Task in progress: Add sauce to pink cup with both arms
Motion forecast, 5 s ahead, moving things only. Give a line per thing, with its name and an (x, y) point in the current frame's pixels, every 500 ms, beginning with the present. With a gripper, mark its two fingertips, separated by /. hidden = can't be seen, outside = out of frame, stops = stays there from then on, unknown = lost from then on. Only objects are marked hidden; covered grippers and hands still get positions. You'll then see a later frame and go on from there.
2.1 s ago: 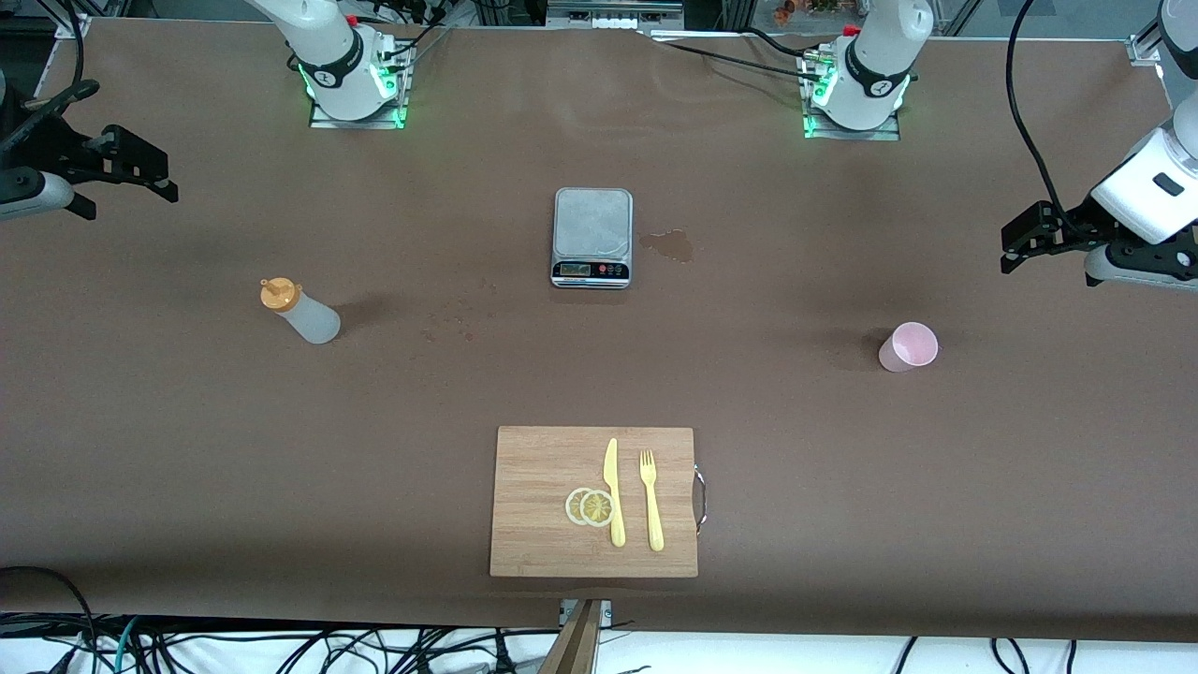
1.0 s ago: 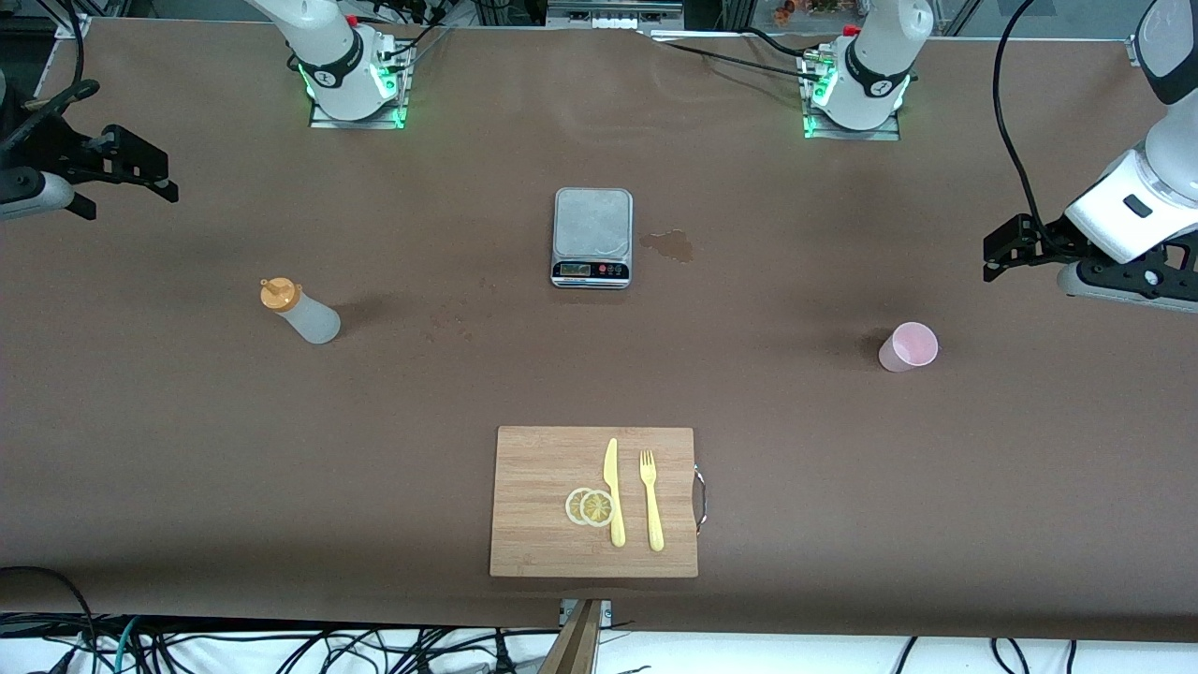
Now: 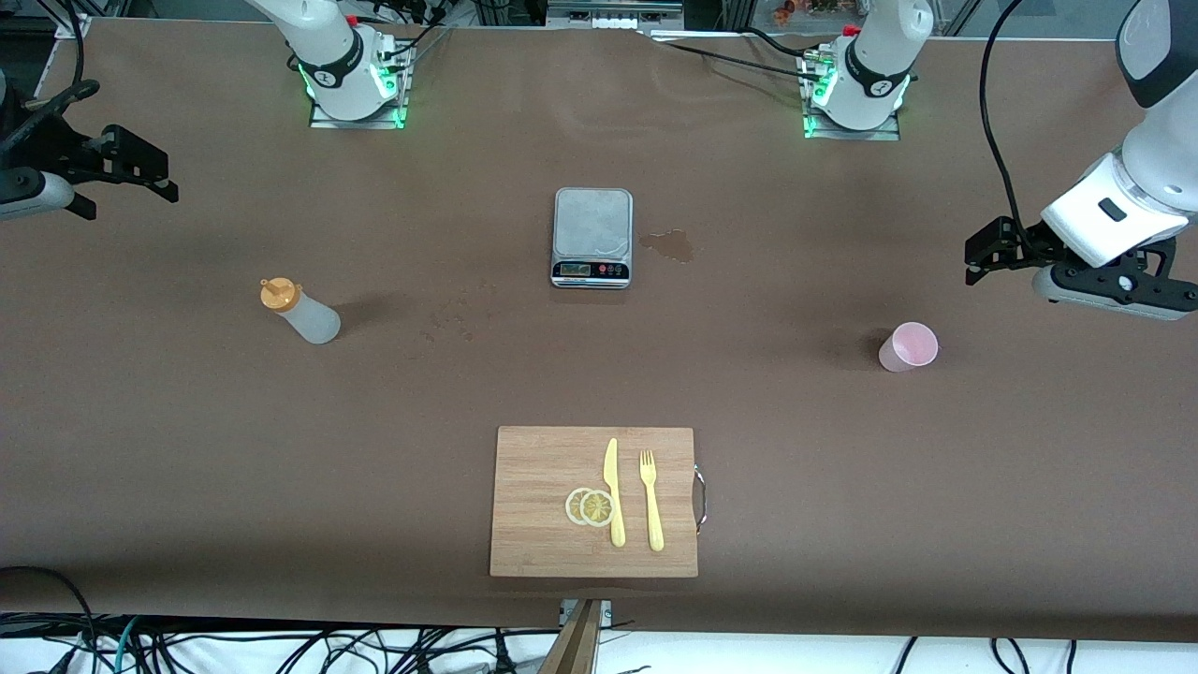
pink cup: (908, 346) (908, 346) (908, 346) (908, 346) (908, 346) (908, 346) (908, 346) (911, 348) (832, 323) (738, 293) (681, 275)
robot's left gripper: (971, 278)/(1047, 293) (974, 283)/(1048, 297) (973, 284)/(1046, 298) (963, 302)/(1027, 319) (940, 329)/(996, 349) (918, 339)/(968, 362) (926, 347)/(952, 361) (930, 356)/(932, 357) (917, 361)/(919, 362) (783, 319)/(785, 320) (656, 248)/(658, 249)

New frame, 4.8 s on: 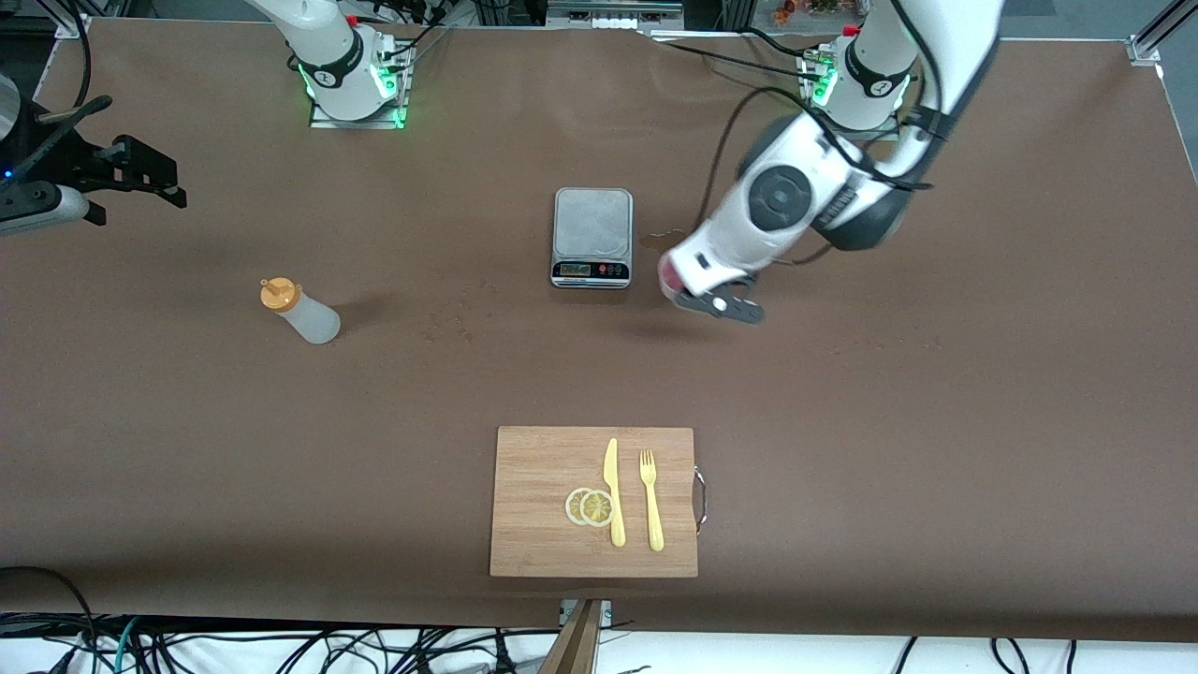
pink cup: (681, 275) hidden hidden hidden (588, 212) stops
robot's left gripper: (702, 277)/(704, 278) (606, 205)/(608, 206) (602, 208)/(604, 208) (591, 204)/(621, 213) (604, 191)/(660, 201) (698, 228)/(763, 244) (923, 246)/(1000, 266) (977, 245)/(1054, 259) (983, 246)/(1060, 260) (989, 251)/(1066, 264) (980, 258)/(1057, 271)
robot's right gripper: (105, 217)/(180, 201) (113, 213)/(186, 197) (118, 211)/(189, 196) (116, 211)/(188, 196) (99, 212)/(171, 199) (72, 220)/(148, 210) (63, 223)/(141, 211) (80, 229)/(155, 210) (108, 241)/(175, 207) (142, 270)/(184, 217) (168, 301)/(184, 240)

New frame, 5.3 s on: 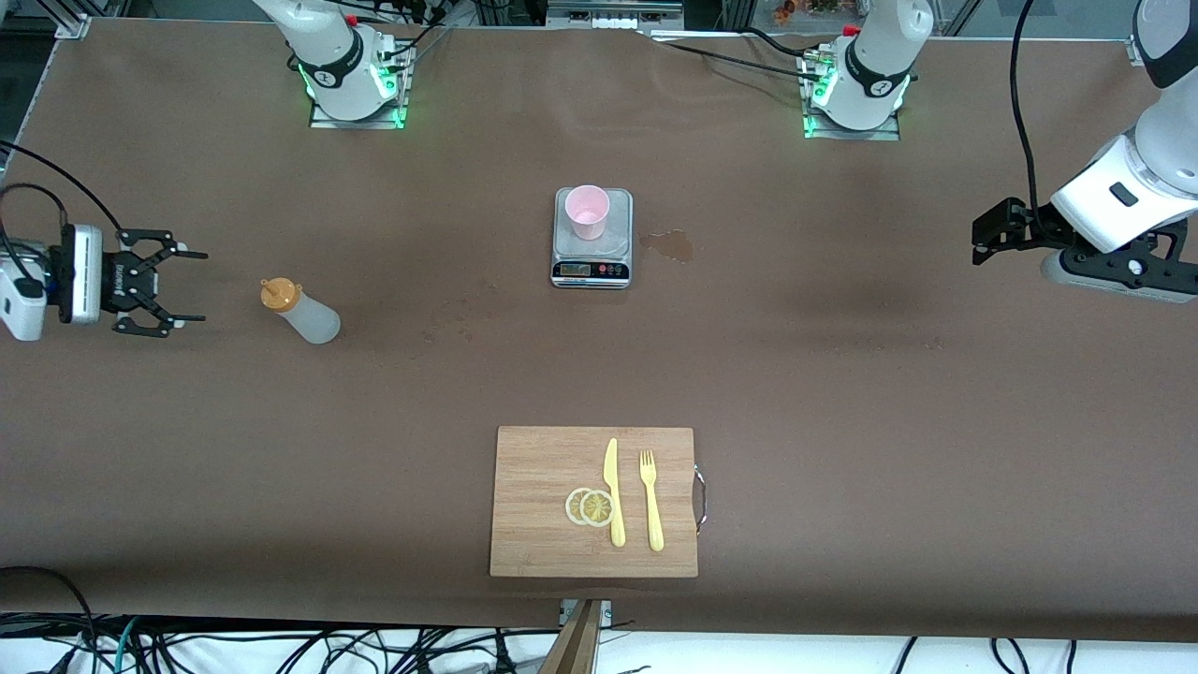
orange-capped sauce bottle: (303, 313) (303, 313) (303, 313) (303, 313) (305, 313) (311, 317) (317, 327) (339, 311) (373, 275) (407, 239) (466, 194)
robot's right gripper: (205, 316)/(207, 259) (263, 323)/(259, 272) (277, 330)/(276, 282) (296, 336)/(294, 288) (313, 338)/(310, 290) (331, 335)/(328, 295) (340, 327)/(339, 312) (354, 331)/(352, 319) (379, 307)/(378, 293) (434, 250)/(434, 236) (477, 211)/(478, 199)

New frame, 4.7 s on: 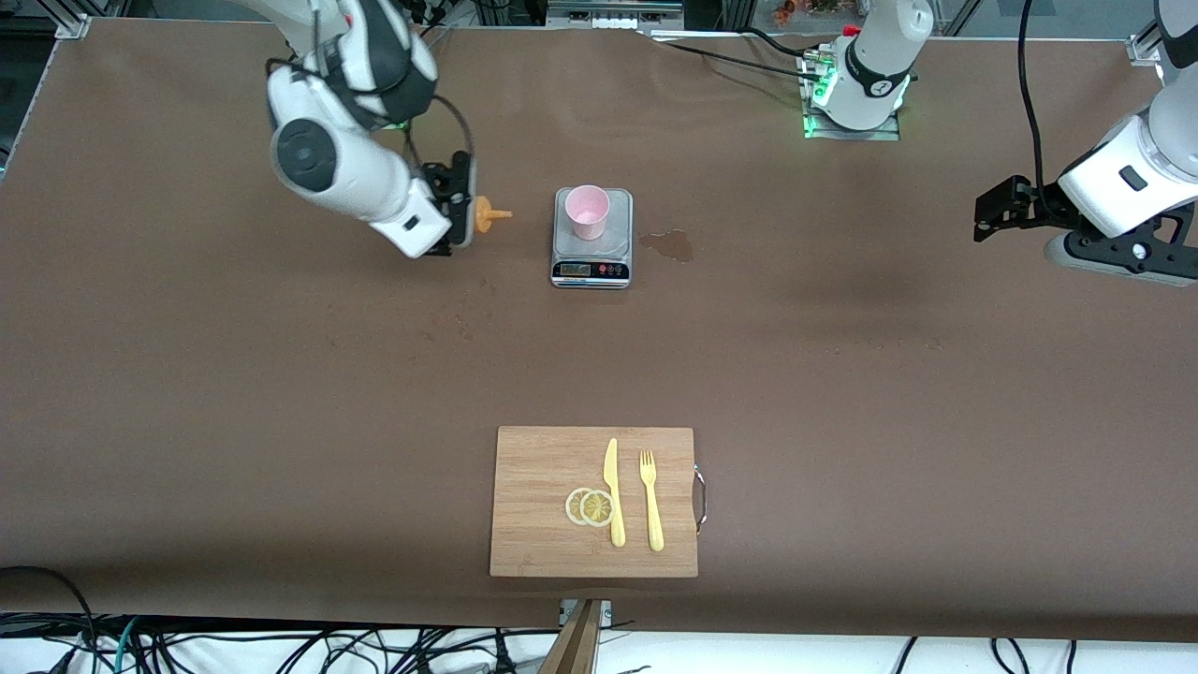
orange-capped sauce bottle: (447, 212) (481, 180) (505, 163) (517, 167) (522, 174) (522, 175) (502, 177) (445, 200) (359, 253) (327, 293) (336, 303)
robot's right gripper: (455, 229)/(456, 216) (490, 198)/(492, 186) (510, 180)/(513, 169) (515, 183)/(518, 173) (514, 192)/(517, 181) (514, 194)/(517, 183) (511, 189)/(514, 177) (457, 215)/(459, 201) (372, 268)/(372, 253) (360, 308)/(358, 295) (385, 323)/(383, 312)

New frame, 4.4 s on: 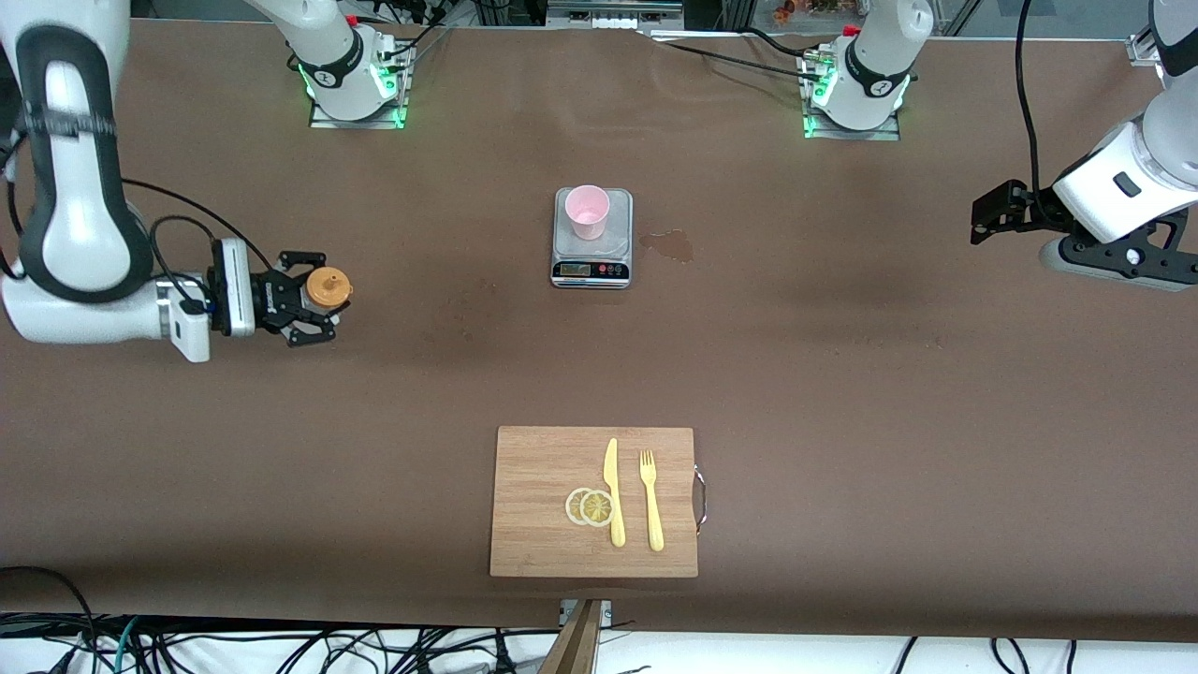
orange-capped sauce bottle: (326, 292) (335, 301) (344, 311) (354, 320) stops
robot's right gripper: (357, 303)/(356, 290) (384, 322)/(382, 311) (382, 322)/(381, 309) (347, 339)/(341, 292) (282, 345)/(271, 294) (198, 329)/(201, 266) (138, 278)/(177, 220) (117, 211)/(184, 174) (115, 179)/(192, 159) (104, 187)/(184, 169) (103, 198)/(184, 185)

